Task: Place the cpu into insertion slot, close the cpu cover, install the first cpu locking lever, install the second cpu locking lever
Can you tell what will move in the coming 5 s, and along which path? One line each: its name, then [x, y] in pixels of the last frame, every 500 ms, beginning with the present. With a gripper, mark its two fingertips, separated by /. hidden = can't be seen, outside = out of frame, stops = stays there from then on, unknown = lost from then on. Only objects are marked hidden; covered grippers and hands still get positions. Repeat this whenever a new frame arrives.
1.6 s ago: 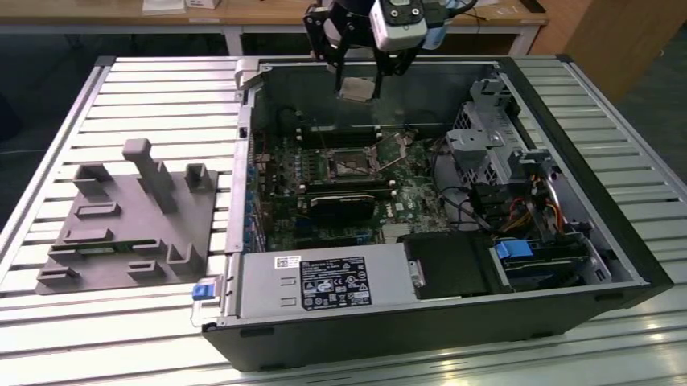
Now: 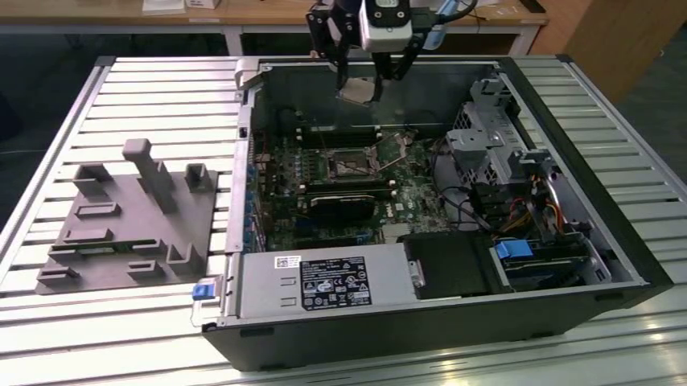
gripper: [375, 106]/[345, 96] [375, 107]/[345, 97] [375, 108]/[346, 97] [375, 109]/[347, 97] [374, 111]/[348, 98] [374, 112]/[348, 98] [374, 113]/[349, 98] [374, 115]/[350, 99] stops

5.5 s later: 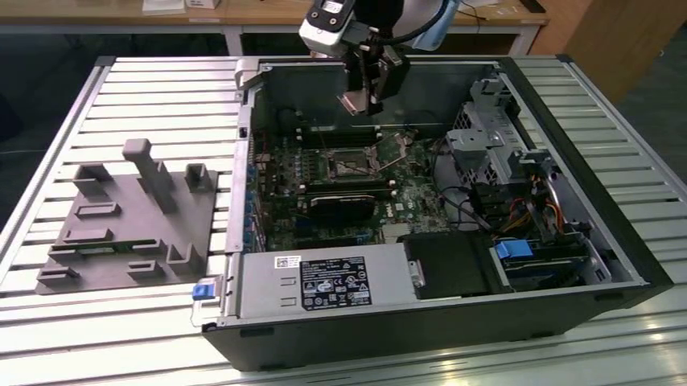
silver cpu chip: [359, 102] [359, 105] [359, 107] [359, 110] [359, 112] [359, 114] stops
gripper: [372, 122]/[356, 102] [371, 125]/[356, 106] [370, 129]/[357, 109] [369, 132]/[358, 112] [368, 134]/[359, 113] [368, 136]/[359, 115] stops

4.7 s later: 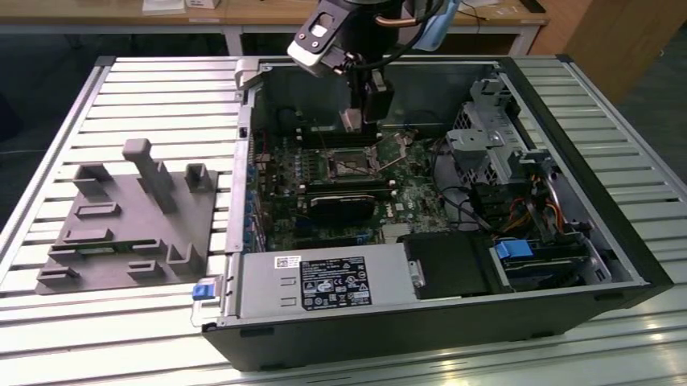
silver cpu chip: [359, 119] [359, 120] [359, 121] [359, 122] [358, 124] [358, 125] [357, 127] [356, 129] stops

